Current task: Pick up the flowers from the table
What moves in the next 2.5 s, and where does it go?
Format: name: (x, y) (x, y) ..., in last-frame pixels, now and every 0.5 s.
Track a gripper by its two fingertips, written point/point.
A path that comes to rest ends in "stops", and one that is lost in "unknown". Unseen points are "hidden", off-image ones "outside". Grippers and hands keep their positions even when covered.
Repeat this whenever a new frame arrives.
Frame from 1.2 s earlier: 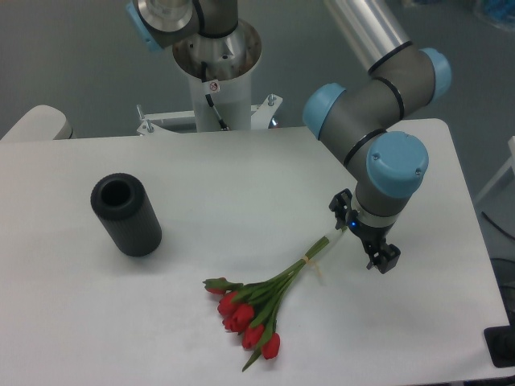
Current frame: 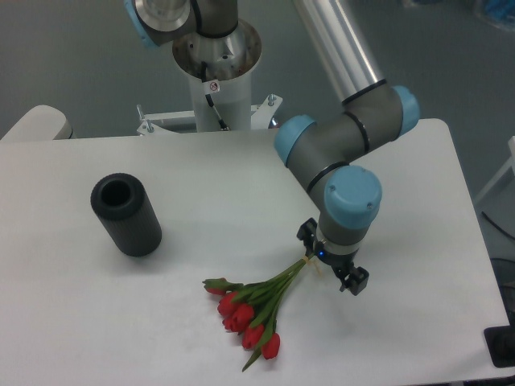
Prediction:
bouquet of red tulips: (262, 298) (262, 297) (262, 297) (264, 294) (283, 289) (309, 281)
gripper: (342, 287)/(310, 255) (317, 288)/(285, 258) (296, 295)/(264, 270) (278, 285)/(278, 285) (299, 279)/(299, 279) (326, 267)/(326, 267)

